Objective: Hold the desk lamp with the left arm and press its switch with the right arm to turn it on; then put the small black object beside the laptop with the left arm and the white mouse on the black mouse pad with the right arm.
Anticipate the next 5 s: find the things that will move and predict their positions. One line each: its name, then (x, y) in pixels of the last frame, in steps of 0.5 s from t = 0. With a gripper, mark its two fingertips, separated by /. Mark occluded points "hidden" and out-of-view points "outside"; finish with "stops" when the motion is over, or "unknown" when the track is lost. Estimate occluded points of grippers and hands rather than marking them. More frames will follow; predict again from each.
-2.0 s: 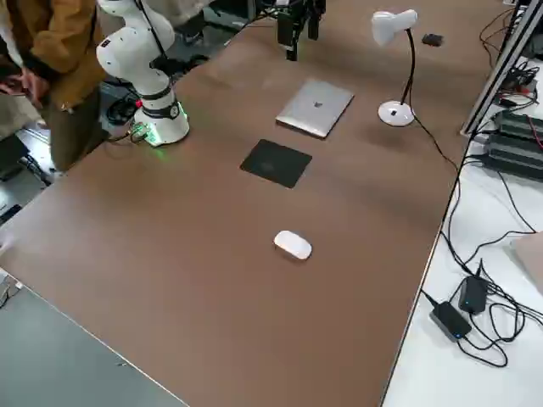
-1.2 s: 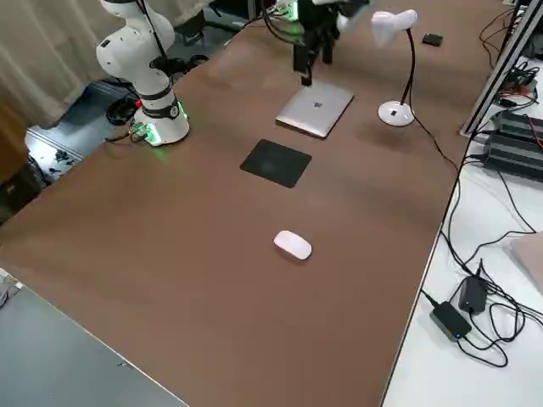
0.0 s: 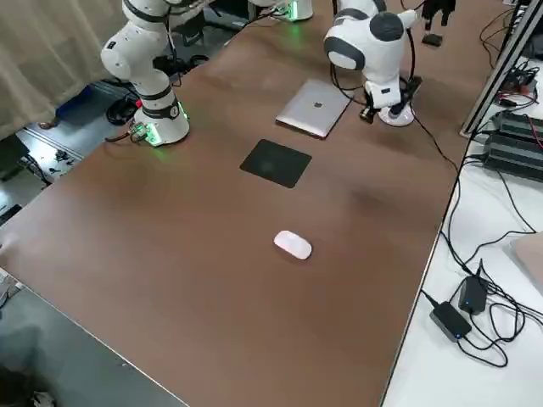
robot's left gripper: (429, 29)/(443, 25) (419, 60)/(436, 57) (410, 83)/(427, 81) (402, 91)/(419, 90) (401, 94)/(417, 93) (399, 96)/(413, 95) (400, 98)/(412, 97) (400, 101)/(410, 100) (402, 101)/(405, 101) (402, 101)/(405, 101) (403, 99)/(413, 98)
robot's right gripper: (370, 121)/(378, 110) (397, 105)/(397, 105) (402, 109)/(402, 109) (400, 111)/(400, 111) (397, 110)/(397, 110) (394, 112)/(394, 112) (394, 112)/(394, 111) (393, 112)/(394, 111) (393, 111)/(394, 111) (397, 110)/(398, 109) (388, 148)/(396, 133)

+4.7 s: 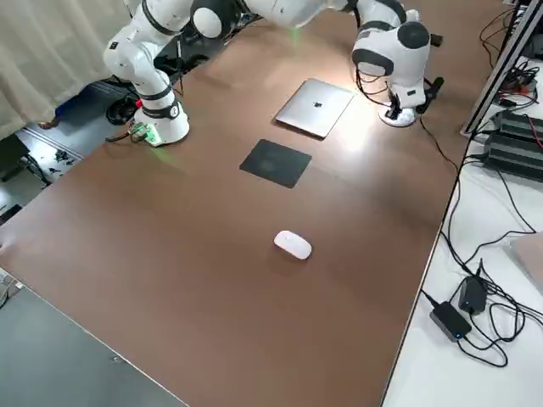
white computer mouse: (293, 245) (293, 245) (293, 245) (293, 245) (293, 245) (293, 245) (293, 245) (293, 245) (295, 228) (298, 199) (301, 171)
robot's left gripper: (402, 101)/(407, 101) (403, 96)/(418, 94) (402, 80)/(418, 79) (421, 47)/(432, 46) (441, 1)/outside outside (440, 17)/(443, 9) (436, 29)/(438, 21) (433, 38)/(436, 31) stops
robot's right gripper: (395, 117)/(399, 112) (384, 165)/(394, 143) (365, 195)/(375, 172) (353, 207)/(362, 184) (290, 258)/(303, 233) (273, 251)/(286, 227) (281, 244)/(293, 221) (286, 250)/(300, 227) (290, 256)/(304, 235) (295, 251)/(304, 236) (308, 186)/(315, 171)

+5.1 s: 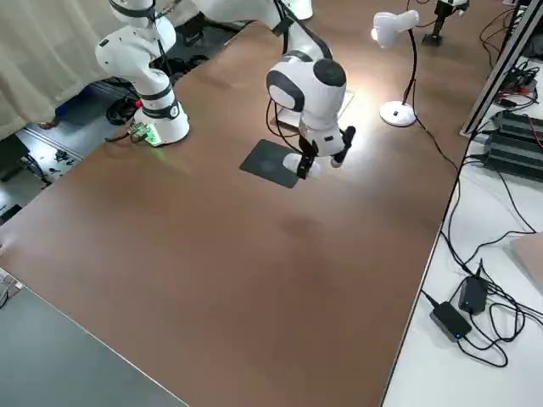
white computer mouse: (302, 165) (284, 171) (283, 168) stops
small black box: (433, 40) (433, 40) (433, 40) (426, 40) (415, 40) (404, 41) (389, 46) (371, 54) (353, 63) (346, 67) (346, 68)
robot's left gripper: (433, 41)/(436, 33) (433, 42)/(436, 35) (432, 44)/(435, 36) (432, 44)/(434, 37) (434, 41)/(437, 35) (414, 42)/(416, 36) (376, 52)/(378, 45) (350, 63)/(353, 55) (341, 70)/(345, 63) (346, 71)/(350, 63) (348, 72)/(353, 64)
robot's right gripper: (303, 178)/(310, 163) (285, 181)/(292, 168) (284, 176)/(291, 163) (279, 178)/(288, 163) (293, 163)/(304, 143) (316, 118)/(330, 97) (313, 80)/(328, 61) (313, 68)/(328, 49) (318, 59)/(333, 41) (313, 54)/(327, 36) (311, 49)/(324, 32)

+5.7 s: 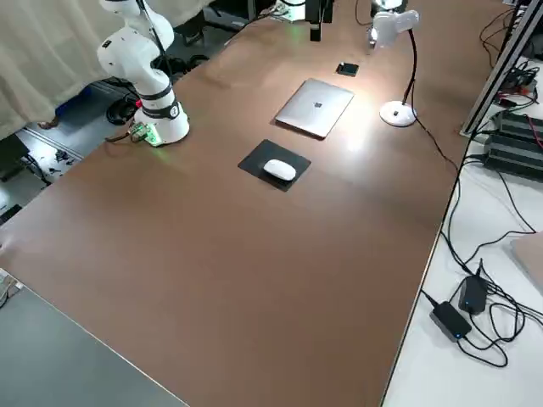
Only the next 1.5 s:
robot's left gripper: (372, 47)/(377, 37) (401, 7)/outside outside outside

